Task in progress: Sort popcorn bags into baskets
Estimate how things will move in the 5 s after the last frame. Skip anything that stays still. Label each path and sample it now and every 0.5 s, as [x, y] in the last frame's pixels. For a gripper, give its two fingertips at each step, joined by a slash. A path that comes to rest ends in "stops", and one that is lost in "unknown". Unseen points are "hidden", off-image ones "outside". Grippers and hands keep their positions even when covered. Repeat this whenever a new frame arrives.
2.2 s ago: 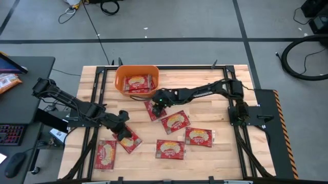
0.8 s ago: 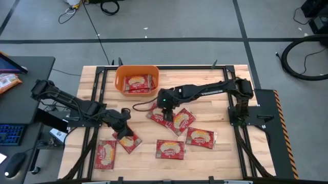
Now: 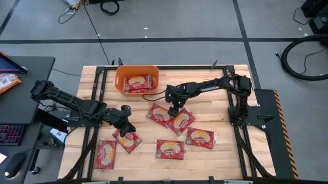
red popcorn bag: [160, 115] [160, 115] [160, 116] [159, 114] [158, 113] [154, 114] [150, 112] [149, 108] [142, 91] [137, 83] [136, 81]
robot's left gripper: [135, 129]/[136, 131] [135, 129]/[136, 131] [135, 130]/[136, 132] [140, 122]/[141, 124] [141, 109]/[144, 113] [142, 109]/[145, 115] [145, 114]/[146, 117] [144, 112]/[144, 113] [137, 94]/[137, 94] [132, 87]/[132, 88] [129, 83]/[130, 84]
robot's right gripper: [171, 114]/[174, 109] [171, 118]/[173, 113] [173, 115]/[173, 115] [170, 108]/[170, 108] [170, 111]/[170, 111] [166, 110]/[166, 110] [162, 106]/[162, 106] [161, 104]/[161, 100] [170, 82]/[171, 77] [168, 87]/[170, 83] [168, 93]/[170, 88]

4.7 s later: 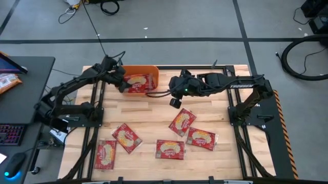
red popcorn bag: [182, 122] [182, 122] [182, 122] [182, 122] [182, 122] [182, 122] [182, 122] [180, 121] [175, 120] [171, 120] [171, 119]
robot's left gripper: [132, 85]/[132, 86] [128, 82]/[130, 84] [126, 70]/[129, 72] [137, 91]/[137, 94] [133, 112]/[133, 116] [136, 111]/[137, 115] [138, 110]/[139, 114] [139, 110]/[140, 114] [142, 108]/[143, 112] [142, 97]/[143, 100] [140, 96]/[141, 99]
robot's right gripper: [168, 90]/[170, 86] [168, 92]/[170, 88] [169, 93]/[170, 89] [175, 109]/[176, 105] [183, 115]/[184, 111] [191, 126]/[189, 122] [193, 125]/[191, 121] [190, 122]/[190, 122] [184, 117]/[184, 117] [170, 104]/[170, 104] [171, 110]/[171, 107]

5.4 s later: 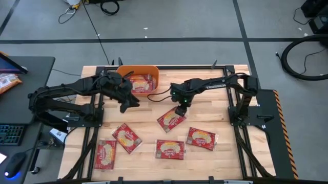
red popcorn bag: [171, 119] [171, 119] [172, 119] [173, 115] [165, 105] [149, 92] [134, 82] [138, 80] [139, 84] stops
robot's left gripper: [139, 102]/[140, 106] [139, 102]/[140, 106] [139, 101]/[140, 105] [139, 101]/[140, 105] [142, 96]/[143, 100] [141, 85]/[140, 90] [140, 84]/[139, 88] [140, 85]/[139, 89] [140, 86]/[139, 90] [139, 94]/[138, 98] [133, 109]/[134, 112]
robot's right gripper: [180, 113]/[182, 110] [183, 118]/[186, 114] [184, 118]/[186, 115] [186, 113]/[186, 113] [177, 103]/[177, 103] [157, 94]/[157, 94] [139, 82]/[139, 82] [143, 79]/[144, 79] [150, 86]/[151, 85] [160, 84]/[161, 83] [169, 82]/[169, 80]

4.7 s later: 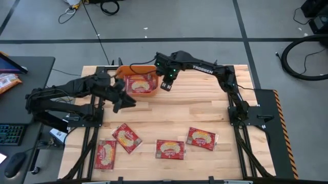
red popcorn bag: [127, 139] [127, 139] [127, 139] [127, 139] [127, 139] [127, 139] [127, 139] [127, 139] [128, 138] [129, 137] [151, 117]
robot's left gripper: [136, 102]/[136, 105] [135, 112]/[134, 116] [130, 113]/[131, 117] [128, 108]/[131, 112] [132, 118]/[133, 123] [134, 121]/[135, 126] [129, 131]/[129, 137] [130, 136]/[129, 141] [137, 134]/[137, 138] [126, 134]/[125, 139] [145, 122]/[146, 126]
robot's right gripper: [166, 84]/[167, 82] [171, 81]/[172, 79] [171, 76]/[172, 74] [166, 81]/[166, 79] [162, 89]/[162, 87] [157, 103]/[157, 101] [163, 112]/[163, 110] [169, 109]/[170, 108] stops

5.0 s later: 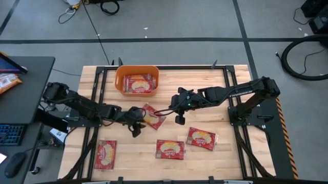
red popcorn bag: [151, 117] [152, 117] [151, 117] [151, 117] [151, 117] [156, 118] [156, 110] [154, 107] [151, 104] [148, 94] [144, 84]
robot's left gripper: [145, 122]/[146, 126] [143, 122]/[145, 127] [139, 116]/[141, 120] [139, 116]/[141, 120] [138, 118]/[140, 122] [137, 118]/[139, 121] [142, 110]/[145, 114] [146, 106]/[149, 108] [148, 105]/[148, 105] [141, 88]/[142, 88] [138, 79]/[138, 79]
robot's right gripper: [169, 109]/[169, 107] [165, 116]/[166, 114] [162, 120]/[165, 114] [161, 122]/[163, 115] [161, 119]/[162, 117] [167, 115]/[167, 114] [169, 106]/[169, 106] [167, 102]/[168, 102] [164, 101]/[164, 99] [173, 87]/[174, 82] [171, 91]/[173, 87]

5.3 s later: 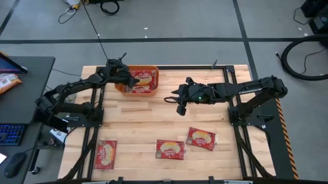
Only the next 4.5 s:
red popcorn bag: [106, 155] [106, 155] [106, 155] [106, 155] [106, 155] [106, 155] [106, 155] [106, 155] [106, 155] [117, 141]
robot's left gripper: [139, 80]/[140, 81] [137, 77]/[139, 78] [133, 72]/[137, 74] [128, 60]/[133, 63] [140, 88]/[141, 93] [137, 102]/[139, 108] [128, 128]/[128, 133] [113, 145]/[113, 151] [104, 146]/[105, 151] [122, 133]/[123, 139]

